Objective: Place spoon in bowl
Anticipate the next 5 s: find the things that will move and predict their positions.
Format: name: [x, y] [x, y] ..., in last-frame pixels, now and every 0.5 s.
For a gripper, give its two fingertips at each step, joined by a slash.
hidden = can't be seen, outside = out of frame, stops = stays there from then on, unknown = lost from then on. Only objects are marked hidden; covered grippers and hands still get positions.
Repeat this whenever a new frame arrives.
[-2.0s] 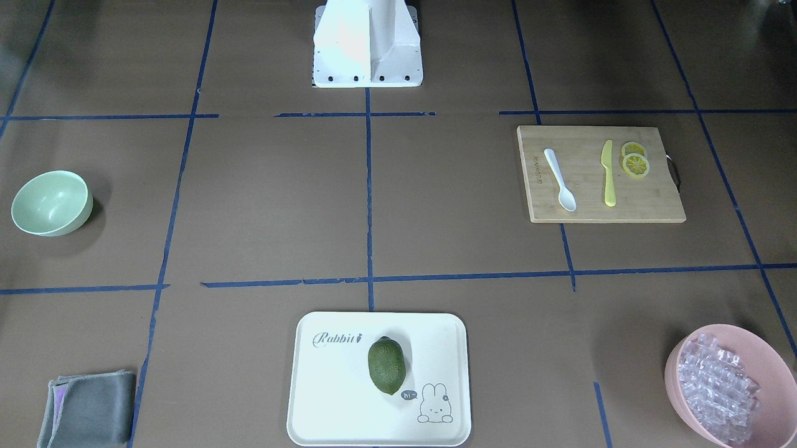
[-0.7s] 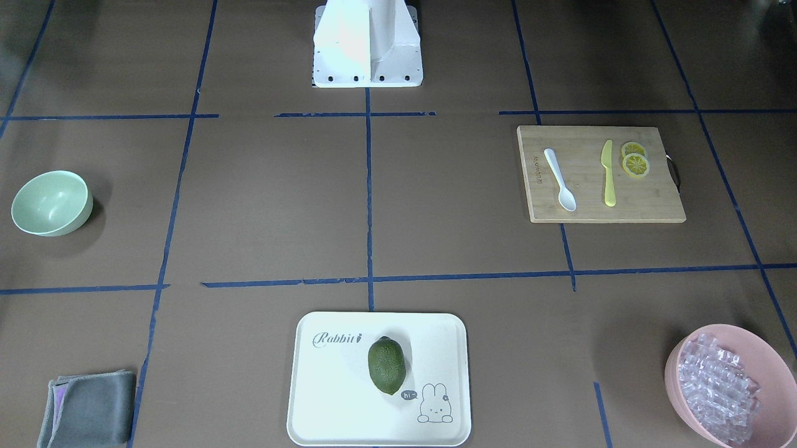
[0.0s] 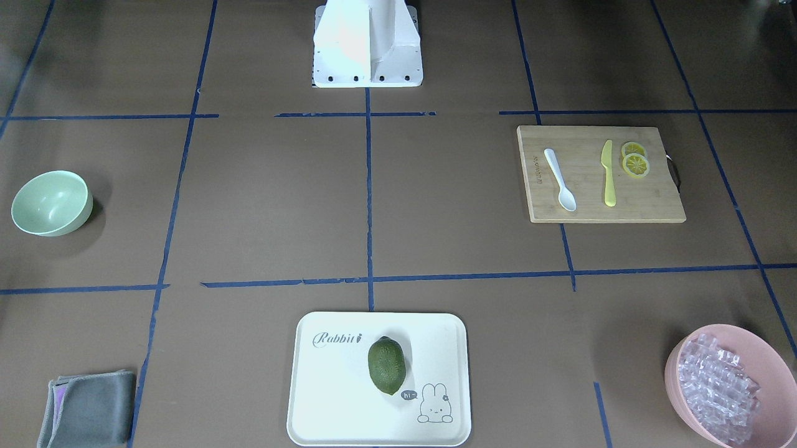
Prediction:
mint green bowl: [52, 204] [52, 204] [52, 204] [52, 204] [66, 198] [81, 192] [96, 186] [181, 184] [277, 183] [367, 182] [369, 184]
robot's right gripper: outside outside [2, 194]/outside [30, 193]/outside [37, 202]/outside [28, 206]/[22, 207] [58, 192]/[56, 193] [176, 185]/[175, 185] [308, 176]/[307, 176] [336, 179]/[334, 178] [339, 179]/[337, 179]

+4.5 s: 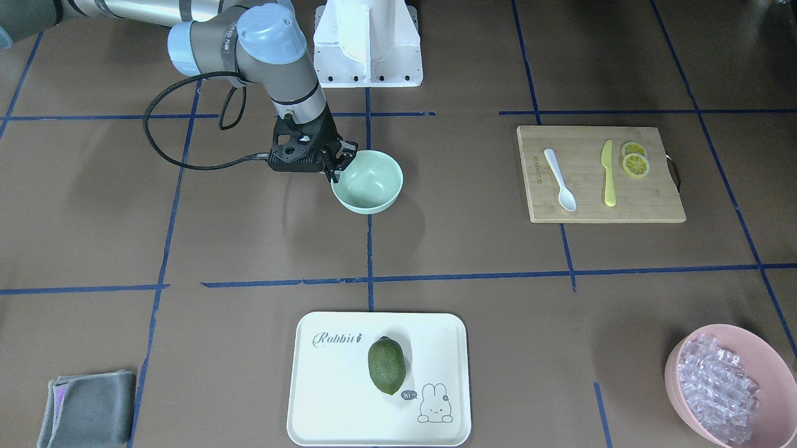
robot's left gripper: outside outside outside outside outside/[764, 121] [708, 125]/[663, 126] [625, 151]/[584, 156] [592, 174]/[555, 179] [578, 181]/[543, 185] [572, 182]/[545, 185] [571, 182]/[548, 184]
robot's right gripper: [335, 179]/[333, 178] [339, 179]/[337, 179] [346, 178]/[337, 177] [355, 178]/[319, 177] [313, 193]/[266, 193] [233, 208]/[180, 215] [149, 217]/[92, 228] [122, 216]/[64, 227] [112, 213]/[53, 223] stops

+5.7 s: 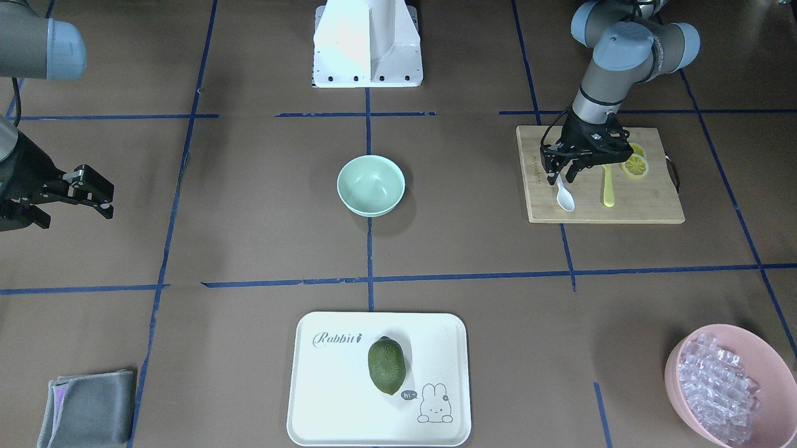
white plastic spoon: [560, 182] [558, 171] [536, 165] [472, 166] [409, 167] [376, 170] [372, 173] [368, 176] stops
robot's left gripper: [569, 182]/[549, 184] [562, 182]/[556, 183] [550, 153]/[543, 154] [467, 138]/[460, 139] [390, 157]/[383, 158] [372, 164]/[365, 164] [373, 165]/[358, 166] [400, 159]/[357, 163] [501, 147]/[453, 146] [637, 166]/[584, 160] [785, 176]/[732, 167]
robot's right gripper: [110, 214]/[51, 224] [109, 214]/[51, 223] [106, 212]/[48, 221] [66, 204]/[10, 215] [12, 196]/outside outside outside outside outside outside outside

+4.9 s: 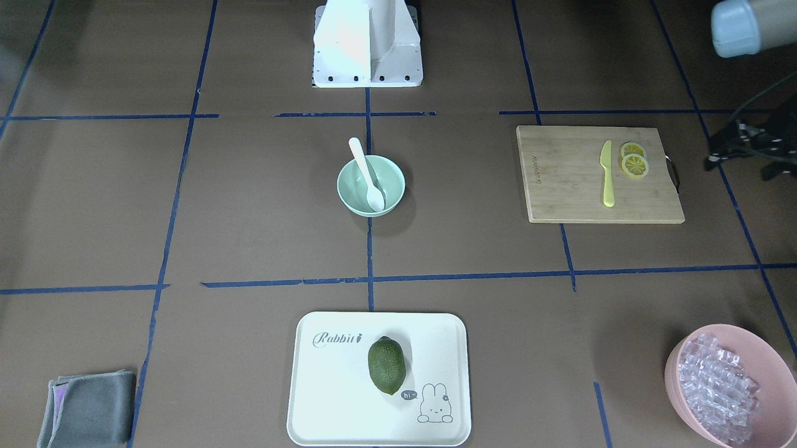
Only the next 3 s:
robot's left gripper: [758, 177]/[704, 168] outside/[796, 154] outside outside stops

